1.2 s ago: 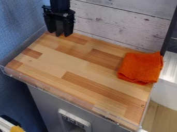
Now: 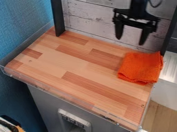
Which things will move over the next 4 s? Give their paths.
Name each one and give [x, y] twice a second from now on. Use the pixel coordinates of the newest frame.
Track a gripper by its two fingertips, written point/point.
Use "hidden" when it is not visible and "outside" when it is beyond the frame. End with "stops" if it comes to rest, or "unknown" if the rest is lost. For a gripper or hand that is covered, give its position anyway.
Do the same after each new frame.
black robot gripper: [119, 39]/[141, 45] [127, 43]/[151, 48] [133, 44]/[157, 49] [133, 46]/[157, 52] [135, 52]/[151, 56] [136, 62]/[144, 64] [136, 71]/[139, 72] [134, 75]/[137, 76] [131, 79]/[134, 80]

